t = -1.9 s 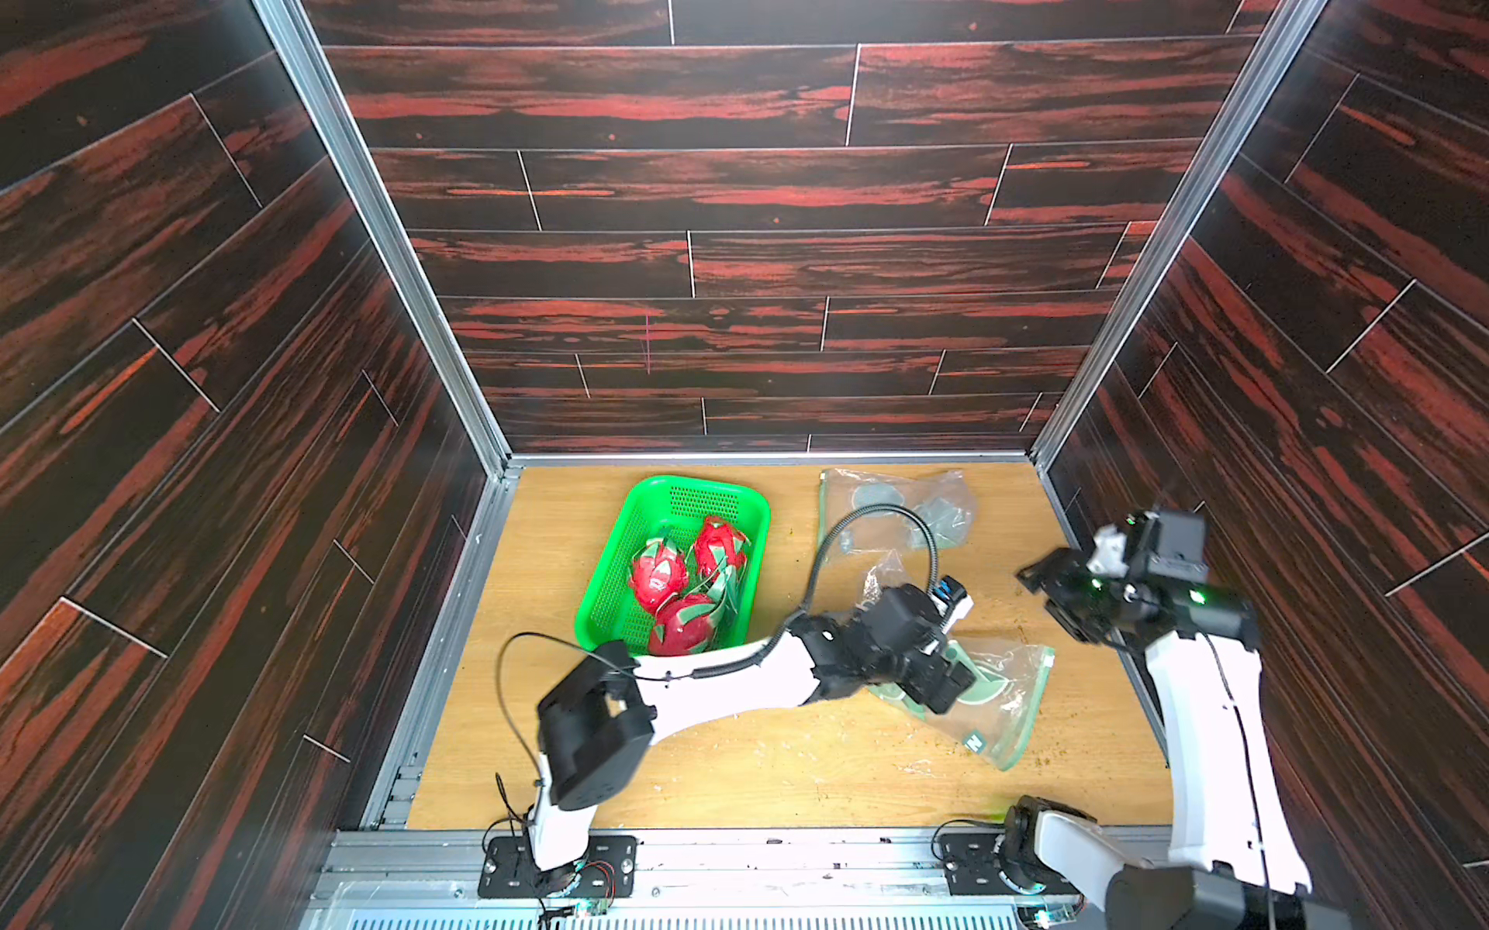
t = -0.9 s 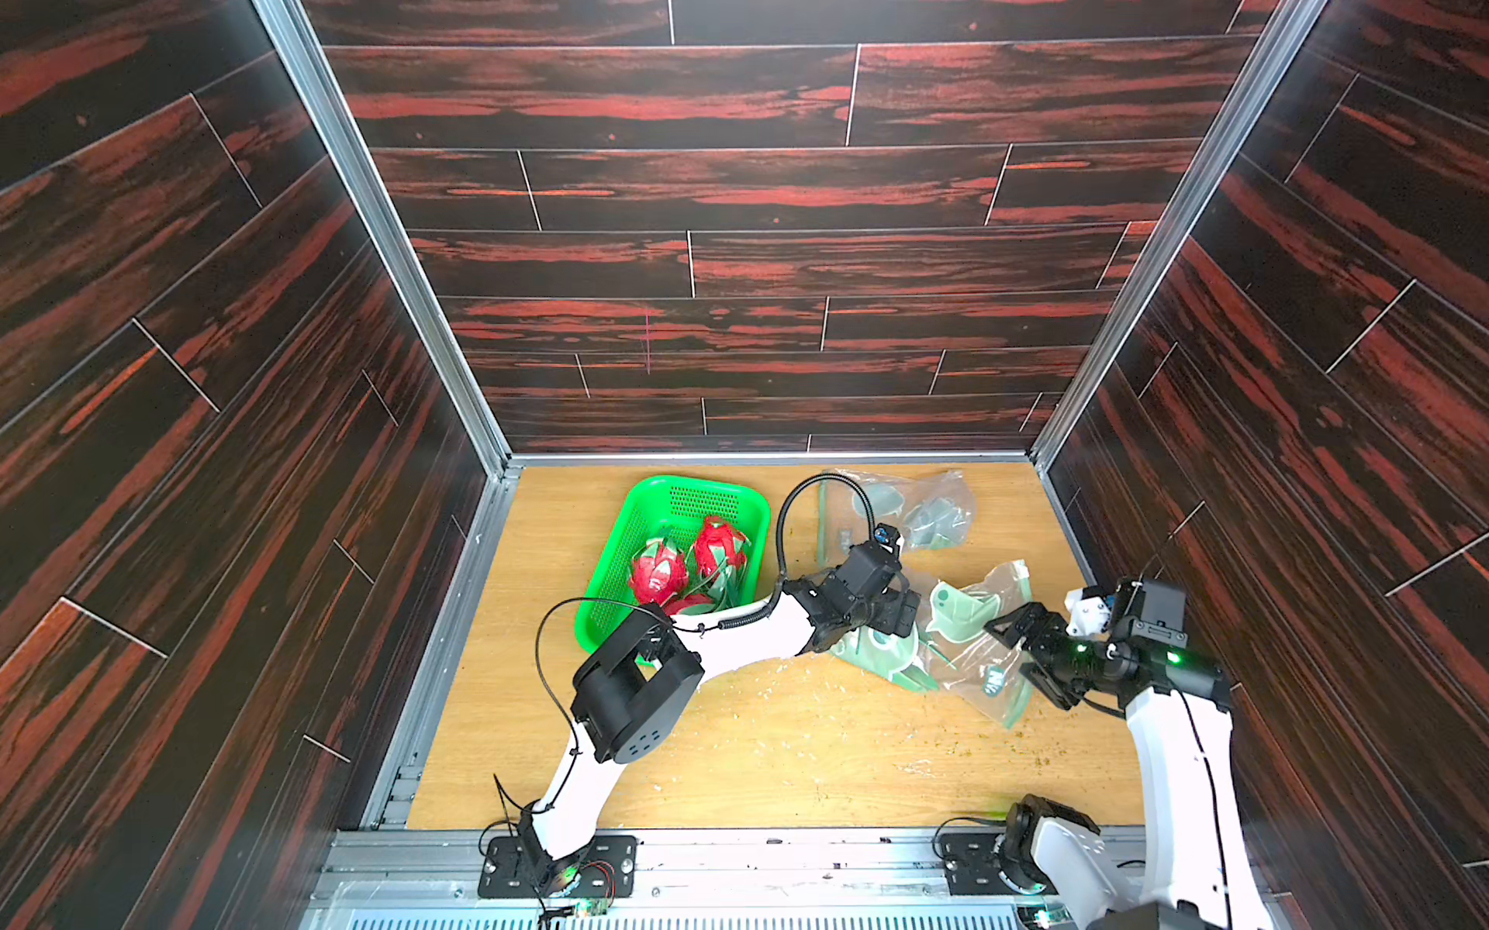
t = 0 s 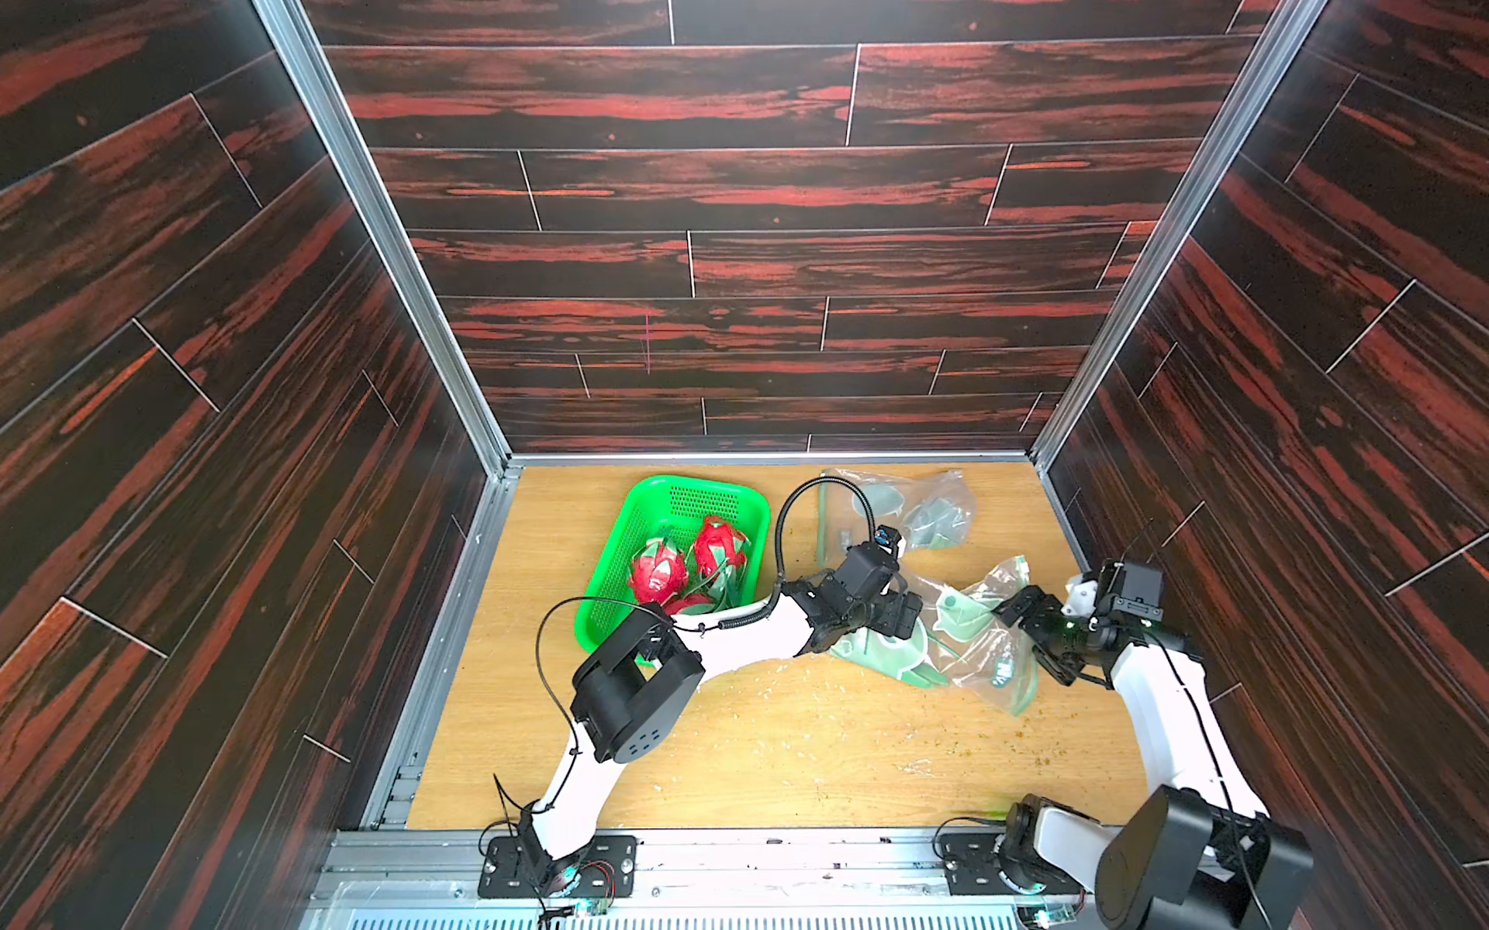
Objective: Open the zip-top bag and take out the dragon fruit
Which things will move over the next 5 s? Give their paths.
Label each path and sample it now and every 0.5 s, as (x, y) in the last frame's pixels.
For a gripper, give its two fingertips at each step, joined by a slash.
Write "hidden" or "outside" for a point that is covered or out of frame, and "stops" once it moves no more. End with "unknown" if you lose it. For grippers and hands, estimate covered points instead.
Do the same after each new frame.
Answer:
clear zip-top bag with green print: (945, 632) (923, 616) (898, 602) (882, 595) (881, 589) (880, 593) (876, 606) (873, 614) (871, 621) (872, 619) (875, 604)
left gripper: (921, 604)/(907, 637) (911, 591)/(896, 625) (906, 590)/(887, 626) (906, 580)/(886, 619) (889, 568)/(874, 606) stops
right gripper: (996, 609)/(1031, 651) (954, 574)/(984, 604) (904, 544)/(928, 565) (872, 524)/(893, 544) (871, 503)/(891, 524) (882, 538)/(900, 557) (893, 600)/(908, 620) (890, 613)/(904, 637) (882, 615)/(896, 644) (879, 612)/(892, 642) (885, 592)/(894, 618)

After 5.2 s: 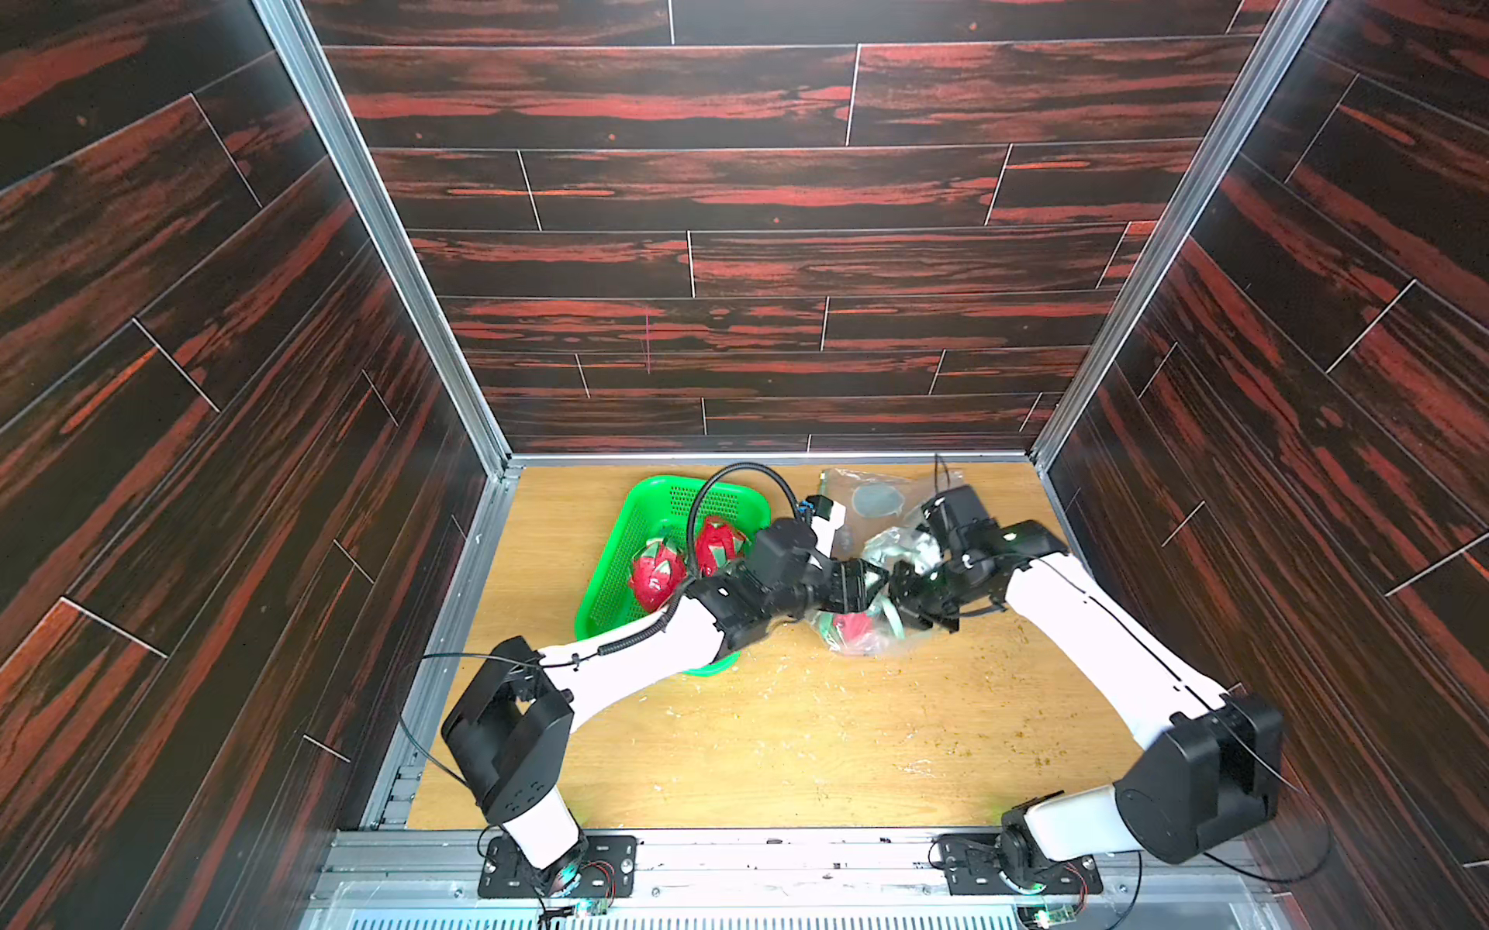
clear zip-top bag with green print: (877, 595) (879, 684) (888, 705) (893, 718) (896, 697) (881, 661) (886, 638) (886, 637) (882, 636) (870, 630) (870, 635)
red dragon fruit: (856, 623) (847, 667) (848, 679) (849, 686) (851, 671) (849, 635) (847, 626) stops
left gripper: (886, 572)/(872, 604) (838, 560)/(803, 609) (856, 629)/(824, 664) (863, 649)/(840, 681) (850, 588)/(835, 625) (849, 549)/(837, 584) (843, 536)/(831, 570) stops
right gripper: (889, 581)/(896, 604) (896, 556)/(912, 565) (915, 573)/(929, 584) (924, 609)/(942, 621) (939, 646)/(958, 662) (953, 673)/(969, 689) (945, 689)/(964, 708) (952, 694)/(967, 713) (938, 686)/(948, 707) (903, 663)/(907, 686) (878, 668)/(886, 691)

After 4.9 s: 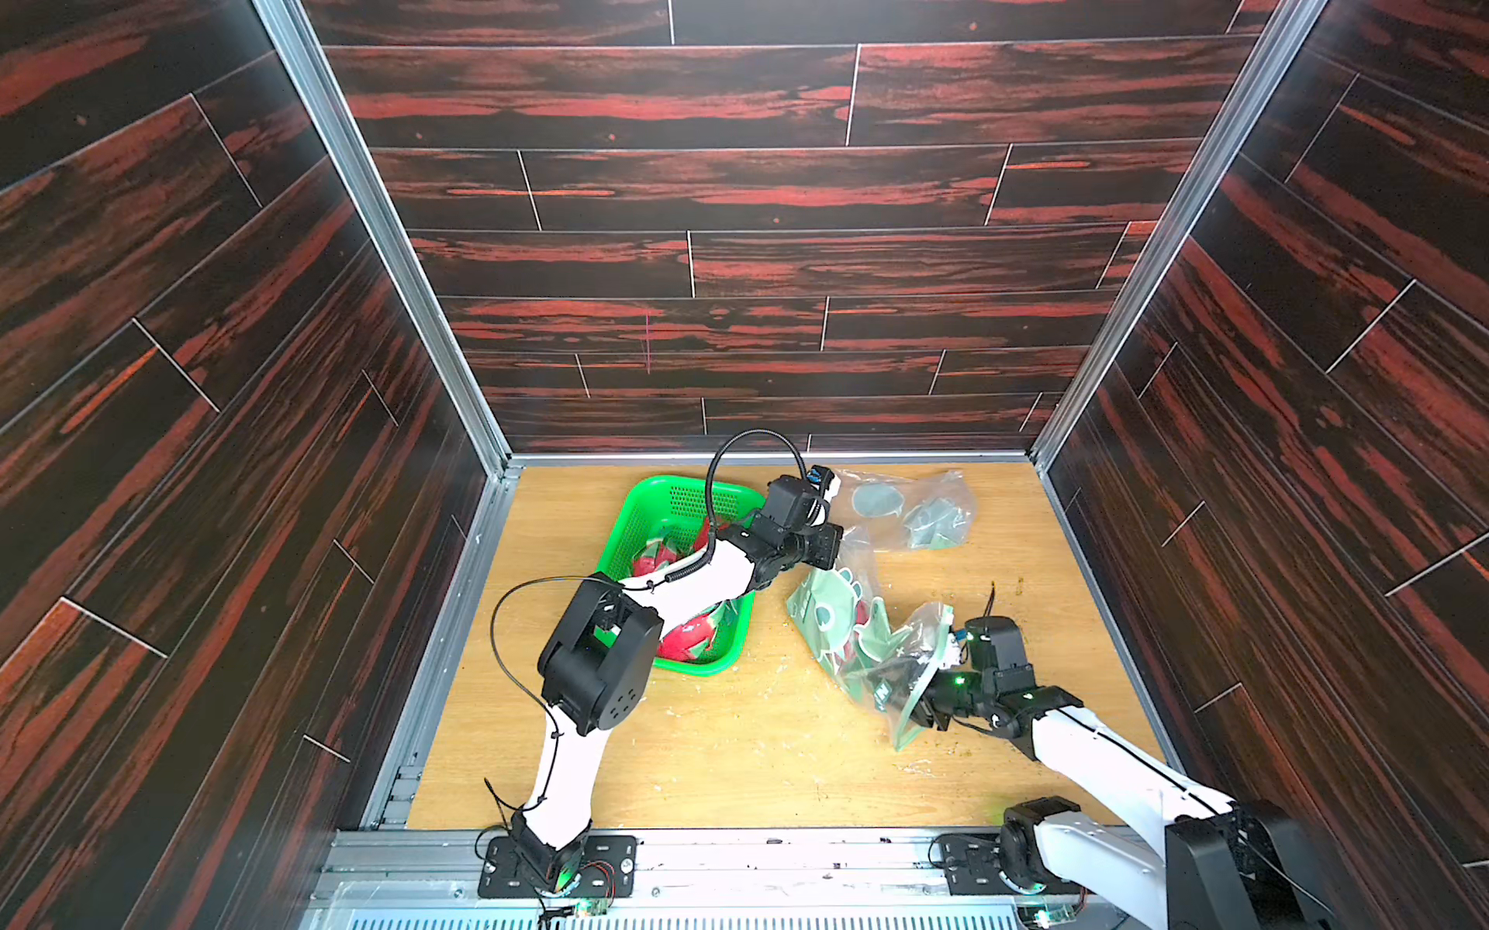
clear zip-top bag with green print: (870, 635) (868, 635) (863, 632) (859, 629) (856, 623) (855, 586) (854, 551) (857, 542) (866, 553) (866, 565) (866, 574)
red dragon fruit: (847, 621) (845, 621) (845, 618) (842, 615) (840, 611) (847, 602) (856, 598) (882, 570) (898, 516) (883, 496) (798, 477)
left gripper: (842, 530)/(831, 565) (845, 530)/(833, 565) (845, 528)/(833, 565) (845, 526)/(833, 562) (845, 523)/(833, 558) (845, 488)/(836, 523) (845, 453)/(839, 489) (841, 445)/(834, 480) (842, 449)/(835, 483) (831, 422)/(824, 463) (738, 426)/(736, 470)
right gripper: (879, 670)/(889, 693) (870, 663)/(877, 686) (870, 653)/(866, 674) (864, 643)/(856, 664) (859, 634)/(850, 654) (865, 620)/(860, 636) (869, 607)/(868, 618) (886, 579)/(885, 592) (904, 541)/(902, 554) (889, 520)/(888, 532) (805, 493)/(805, 506)

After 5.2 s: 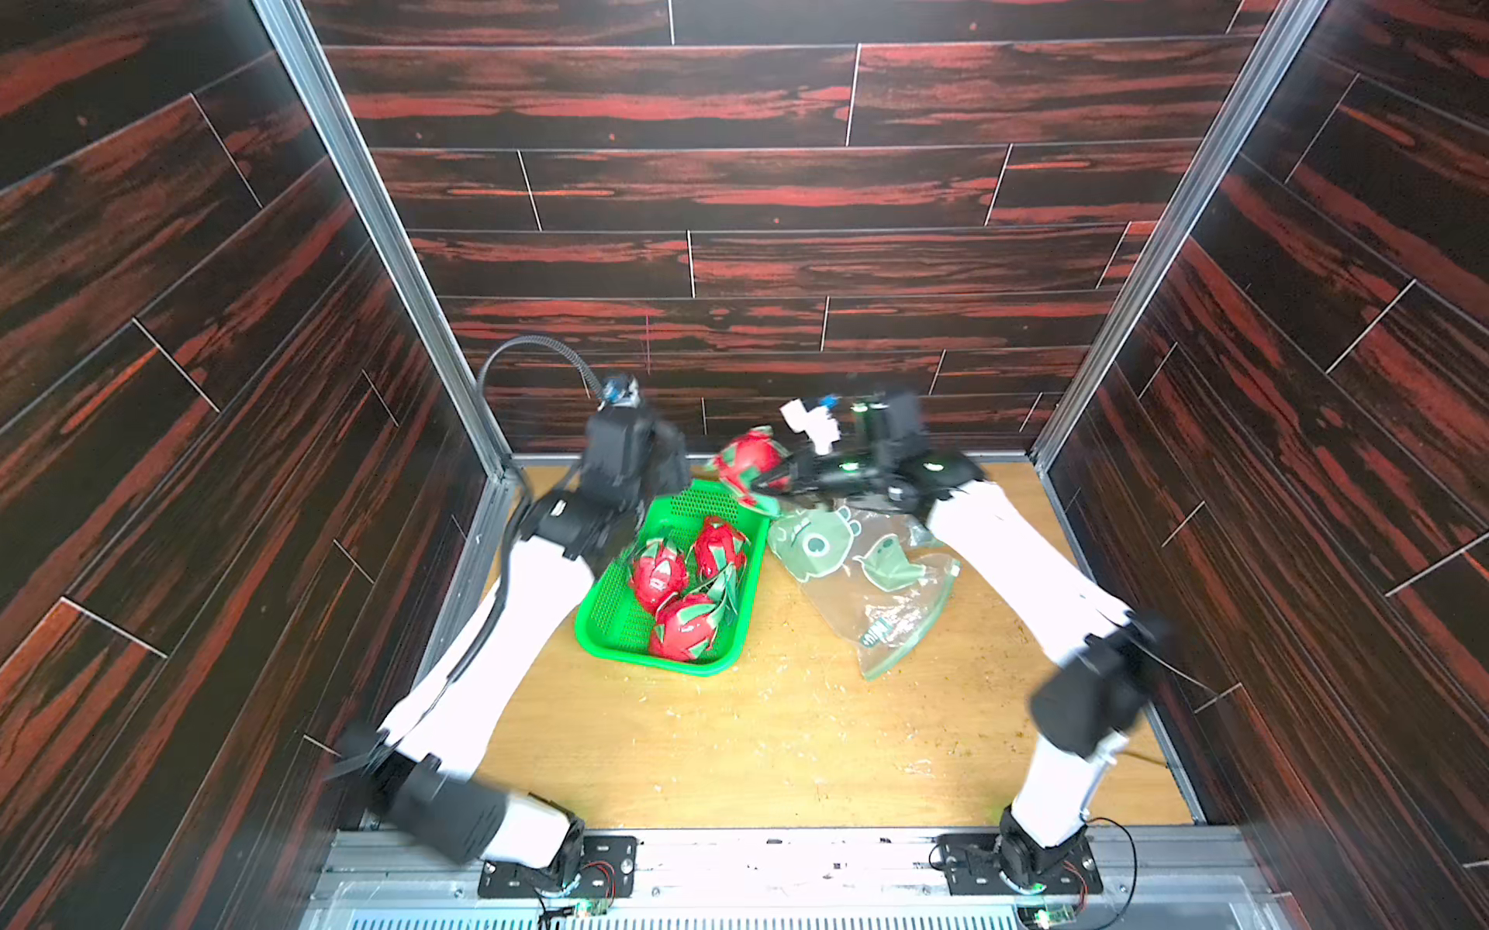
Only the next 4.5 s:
red dragon fruit: (749, 463) (691, 492) (679, 507) stops
left gripper: (682, 442)/(684, 484) (622, 461)/(638, 517) (619, 469)/(636, 527) (622, 468)/(637, 528) (620, 480)/(635, 536) (582, 546)/(615, 570) (495, 603)/(580, 573) (505, 608)/(583, 576) (508, 603)/(580, 563) (510, 598)/(582, 560)
right gripper: (758, 477)/(758, 491) (698, 494)/(704, 508) (679, 499)/(695, 515) (701, 466)/(713, 482) (760, 445)/(765, 465) (916, 507)/(918, 540) (989, 556)/(979, 592) (989, 567)/(976, 608) (964, 589)/(957, 631) (965, 570)/(959, 611)

